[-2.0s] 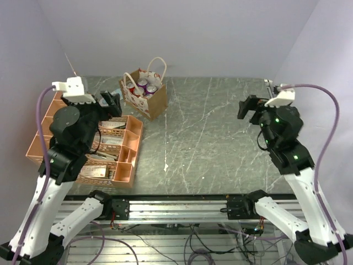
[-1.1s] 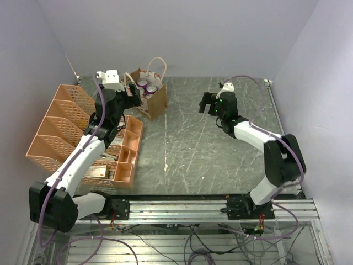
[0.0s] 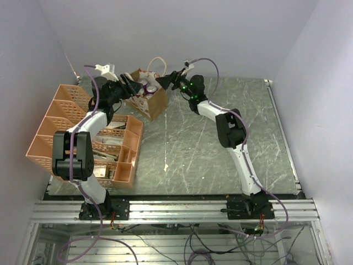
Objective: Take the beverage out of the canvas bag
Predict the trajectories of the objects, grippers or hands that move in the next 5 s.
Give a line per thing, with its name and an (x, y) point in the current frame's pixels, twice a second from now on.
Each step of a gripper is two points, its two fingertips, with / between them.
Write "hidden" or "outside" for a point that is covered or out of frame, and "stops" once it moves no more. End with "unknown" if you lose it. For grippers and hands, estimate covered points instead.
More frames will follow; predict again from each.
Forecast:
brown canvas bag: (145, 95) (147, 95) (157, 105) (164, 117) (161, 136) (170, 142) (172, 144) stops
purple soda can: (143, 87) (143, 87) (158, 96) (171, 108) (174, 132) (180, 136) (182, 137) stops
red cola can: hidden hidden (151, 94) (160, 103) (167, 121) (170, 126) (171, 128) stops
red cola can: (140, 94) (140, 95) (150, 102) (159, 113) (159, 132) (165, 138) (167, 140) stops
purple soda can: (152, 92) (152, 93) (162, 104) (170, 119) (166, 142) (175, 148) (179, 149) (180, 150) (178, 150) stops
silver-topped soda can: (148, 99) (149, 100) (154, 110) (159, 124) (153, 144) (161, 151) (164, 153) (166, 154) (164, 154) stops
robot's left gripper: (134, 87)/(142, 85) (139, 87)/(140, 86) (143, 91)/(143, 91) (153, 106)/(153, 106) (133, 129)/(133, 129) (131, 135)/(144, 137) (144, 136)/(158, 138) (148, 120)/(157, 122) (143, 128)/(143, 128) stops
robot's right gripper: (156, 79)/(165, 77) (162, 79)/(162, 79) (172, 95)/(173, 95) (177, 114)/(178, 114) (167, 143)/(168, 143) (187, 152)/(187, 152) (192, 158)/(193, 158) (194, 158)/(195, 158) (197, 159)/(201, 159) (203, 147)/(218, 145) (177, 129)/(191, 125)

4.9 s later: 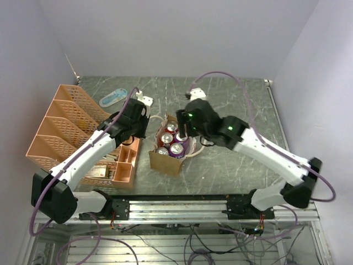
purple soda can: (181, 139) (181, 139) (181, 139) (181, 139) (181, 139) (182, 139) (182, 138) (184, 135) (187, 121) (218, 107) (236, 126)
robot's right gripper: (179, 128)/(194, 124) (173, 139)/(186, 133) (176, 137)/(188, 132) (175, 138)/(188, 133) (174, 140)/(188, 135) (175, 140)/(187, 136) (175, 138)/(188, 134) (177, 132)/(190, 128) (181, 115)/(193, 115) (216, 101)/(225, 106) (234, 124)/(246, 129)

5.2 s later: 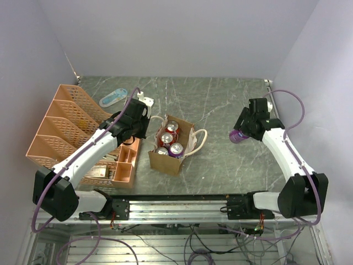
purple soda can: (240, 135) (232, 131) (224, 134) (222, 134) (223, 135) (223, 135) (223, 135) hidden hidden (223, 135) (223, 135)
robot's left gripper: (145, 131)/(145, 131) (145, 131)/(145, 131) (145, 132)/(145, 132) (145, 132)/(145, 132) (145, 132)/(145, 132) (148, 135)/(148, 135) (146, 135)/(146, 135) (145, 135)/(145, 135) (145, 135)/(145, 135) (142, 138)/(142, 138) (139, 140)/(139, 140)
robot's right gripper: (237, 128)/(250, 134) (227, 126)/(240, 129) (218, 130)/(230, 129) (216, 130)/(229, 129) (217, 125)/(234, 124) (210, 120)/(228, 118) (181, 127)/(198, 119) (170, 136)/(185, 133) (166, 130)/(180, 132) (166, 125)/(181, 129) (166, 129)/(180, 133)

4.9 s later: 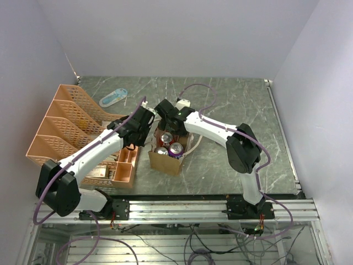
red cola can: (172, 129) (172, 129) (177, 128) (182, 129) (196, 114) hidden hidden (242, 133) (239, 134) stops
robot's right gripper: (166, 129)/(180, 133) (166, 129)/(180, 133) (172, 122)/(186, 126) (179, 124)/(192, 127) (196, 107)/(210, 109) (248, 113)/(262, 121) (247, 123)/(258, 132) (238, 125)/(249, 133) (235, 127)/(246, 136) (235, 121)/(249, 133) (238, 120)/(254, 131)

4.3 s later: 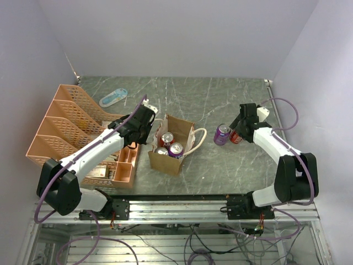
red cola can: (167, 141) (167, 141) (167, 141) (167, 141) (167, 141) (167, 141) (167, 141) (167, 141) (167, 140) (170, 138) (174, 135)
robot's right gripper: (235, 127)/(246, 135) (236, 122)/(252, 134) (233, 116)/(250, 125) (194, 114)/(209, 111) (169, 135)/(184, 129) (159, 139)/(178, 138) (160, 140)/(179, 141) (161, 142)/(179, 143) (162, 142)/(175, 143) (162, 141)/(175, 141) (168, 130)/(182, 132)

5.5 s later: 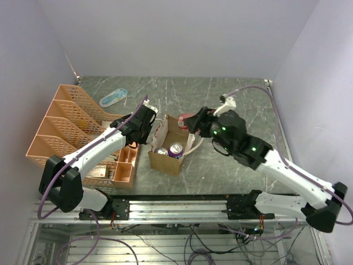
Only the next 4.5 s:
red cola can: (189, 121) hidden hidden hidden hidden (258, 130) (255, 131) (251, 132) stops
robot's right gripper: (186, 119)/(198, 121) (222, 114)/(238, 119) (248, 122)/(261, 131) (265, 121)/(274, 133) (268, 118)/(274, 131) (259, 123)/(263, 136) (251, 126)/(257, 137) (249, 126)/(255, 137) (247, 127)/(253, 138) (247, 127)/(253, 138)

